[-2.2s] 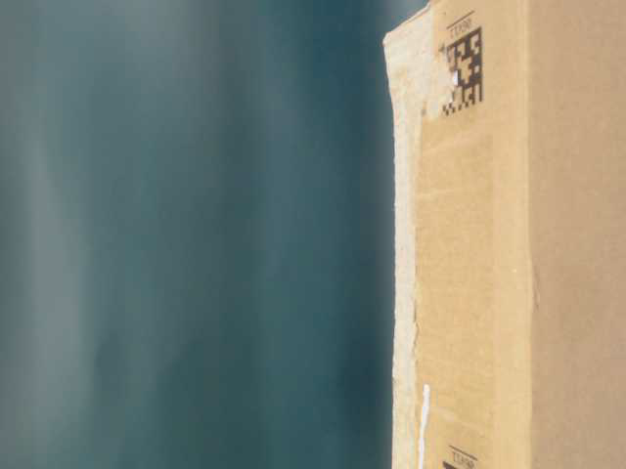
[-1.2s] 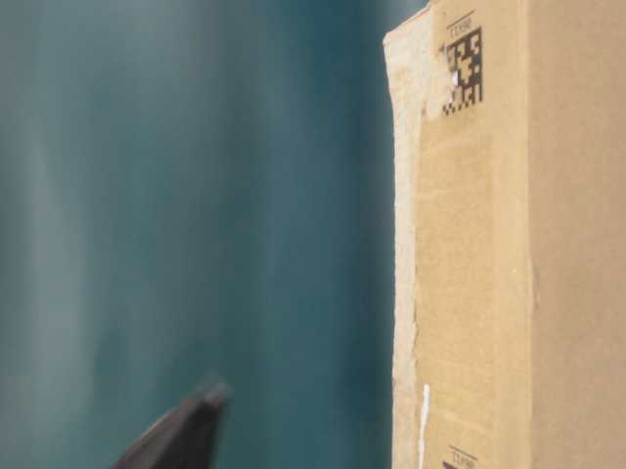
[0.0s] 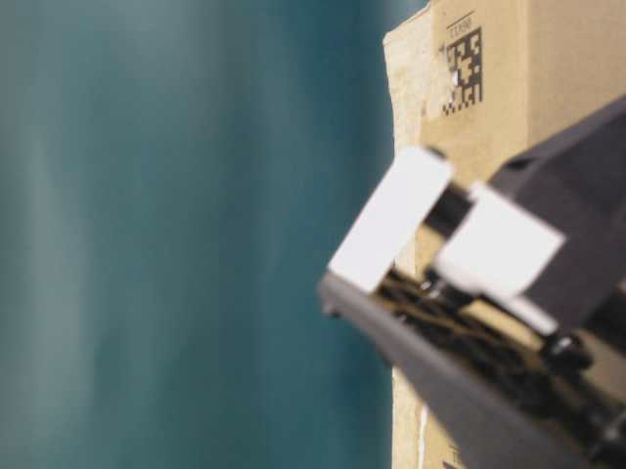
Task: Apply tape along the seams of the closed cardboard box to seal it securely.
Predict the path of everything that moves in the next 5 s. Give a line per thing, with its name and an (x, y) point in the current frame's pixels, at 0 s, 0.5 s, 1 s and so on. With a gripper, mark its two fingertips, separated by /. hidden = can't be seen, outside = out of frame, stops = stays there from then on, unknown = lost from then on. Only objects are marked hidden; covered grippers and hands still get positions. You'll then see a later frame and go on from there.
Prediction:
strip of brown tape: hidden hidden hidden (391, 84) (269, 182) (318, 207) (367, 233) (417, 259) (417, 261) (418, 264) (422, 268)
left gripper: (624, 59)/(624, 66) (521, 87)/(532, 90) (416, 115)/(438, 113) (311, 143)/(344, 137) (207, 233)/(231, 228) (278, 261)/(296, 263) (349, 289)/(361, 298) (420, 317)/(426, 333) (424, 320)/(429, 337) stops
right gripper: outside outside outside outside outside outside outside outside outside (323, 256)/(341, 253) (403, 258)/(426, 256)

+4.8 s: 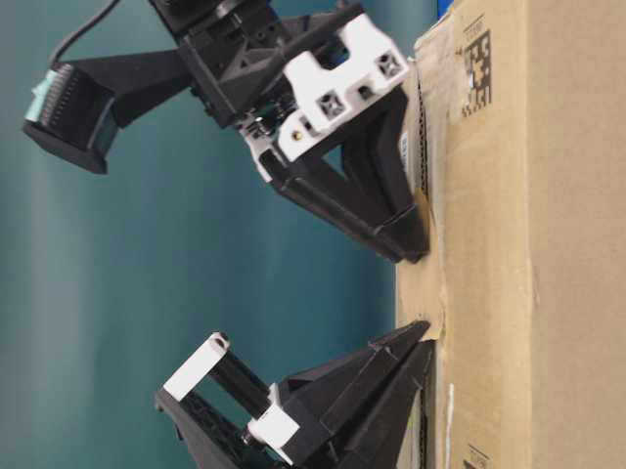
strip of brown tape: (421, 266) (424, 271) (425, 274) (425, 277) (429, 278) (426, 278) (419, 278) (415, 278) (421, 278) (426, 278) (419, 278)
left gripper: (427, 322)/(432, 340) (427, 322)/(433, 340) (369, 269)/(439, 346) (372, 275)/(434, 352) (383, 293)/(440, 362) (349, 293)/(391, 340) (302, 288)/(326, 309) (318, 278)/(333, 284) (402, 286)/(412, 293) (413, 298)/(420, 303) (378, 279)/(393, 285)
right gripper: (399, 261)/(422, 258) (409, 255)/(432, 252) (411, 254)/(433, 251) (414, 250)/(436, 247) (419, 246)/(439, 242) (375, 248)/(393, 243) (319, 250)/(333, 246) (325, 260)/(336, 255) (408, 276)/(416, 272) (415, 265)/(423, 261) (386, 237)/(397, 233)

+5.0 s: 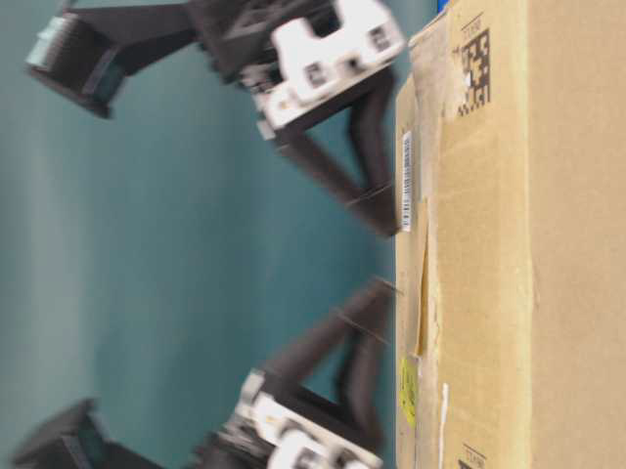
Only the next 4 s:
strip of brown tape: (419, 278) (428, 279) (438, 280) (443, 280) (434, 279) (423, 279) stops
left gripper: (378, 278)/(393, 285) (403, 292)/(418, 298) (428, 305)/(444, 311) (445, 326)/(461, 332) (433, 373)/(447, 381) (226, 404)/(242, 409) outside outside outside
right gripper: (386, 236)/(397, 233) (409, 248)/(420, 243) (431, 259)/(443, 254) (446, 256)/(459, 252) (433, 202)/(446, 198) (202, 153)/(219, 151) outside outside outside

